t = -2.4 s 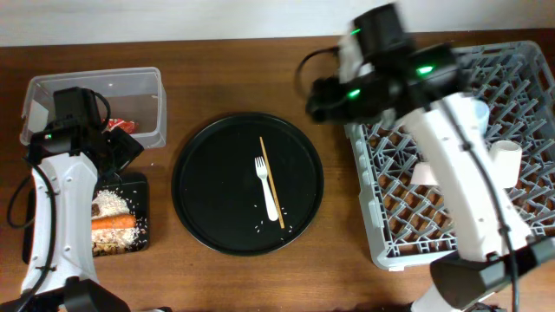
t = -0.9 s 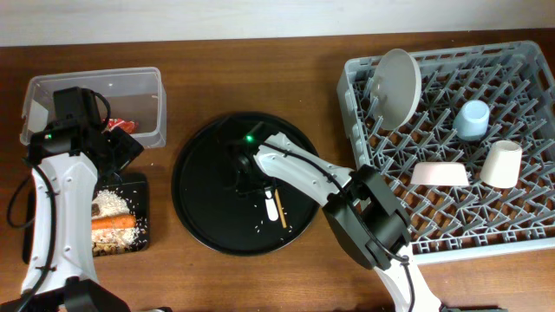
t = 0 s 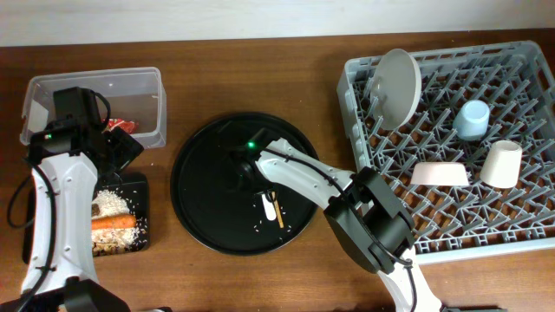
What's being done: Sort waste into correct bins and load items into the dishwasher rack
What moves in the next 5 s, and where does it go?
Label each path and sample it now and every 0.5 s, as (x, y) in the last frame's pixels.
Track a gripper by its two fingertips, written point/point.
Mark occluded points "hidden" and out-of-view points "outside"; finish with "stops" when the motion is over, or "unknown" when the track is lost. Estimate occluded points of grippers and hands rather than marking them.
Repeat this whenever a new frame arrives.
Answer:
white plastic fork: (265, 188) (269, 183) (290, 156) (362, 107) (386, 101) hidden hidden hidden hidden hidden hidden
wooden chopstick: (271, 182) (273, 181) (280, 178) (280, 178) (280, 178) (280, 178) (280, 178) (280, 178) (280, 178) (282, 176) (288, 170)
robot's right gripper: (258, 189)/(267, 187) (264, 190)/(265, 189) (291, 149)/(292, 149) (380, 99)/(381, 99) (378, 97)/(390, 97) (348, 108)/(364, 107) (264, 151)/(292, 145) (275, 177)/(292, 175) (271, 180)/(284, 177) (277, 179)/(287, 178) (286, 182)/(287, 182)

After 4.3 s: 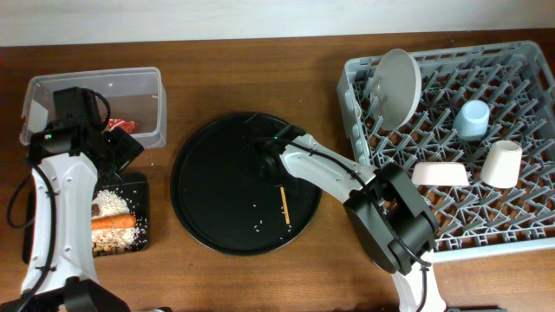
wooden chopstick: (280, 178) (285, 172) (298, 162) (337, 131) (377, 101) (373, 108) (369, 116) (365, 123) stops
robot's right gripper: (277, 180)/(287, 178) (281, 179)/(282, 178) (295, 152)/(295, 152) (381, 99)/(381, 99) (376, 100)/(377, 100) (370, 110)/(383, 109) (374, 126)/(390, 127) (364, 181)/(415, 177) (393, 213)/(444, 218) (377, 223)/(426, 226) (374, 211)/(420, 215)

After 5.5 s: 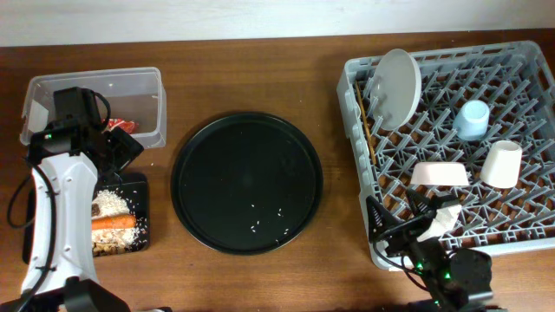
robot's left gripper: (96, 187)/(129, 153) (96, 187)/(129, 153) (96, 187)/(129, 153) (96, 187)/(129, 153) (96, 187)/(129, 153) (94, 197)/(129, 162) (142, 176)/(177, 160) (155, 198)/(194, 195) (150, 197)/(195, 198) (146, 196)/(193, 199) (145, 197)/(192, 199)
robot's right gripper: (371, 197)/(408, 189) (383, 192)/(429, 180) (402, 188)/(448, 188) stops

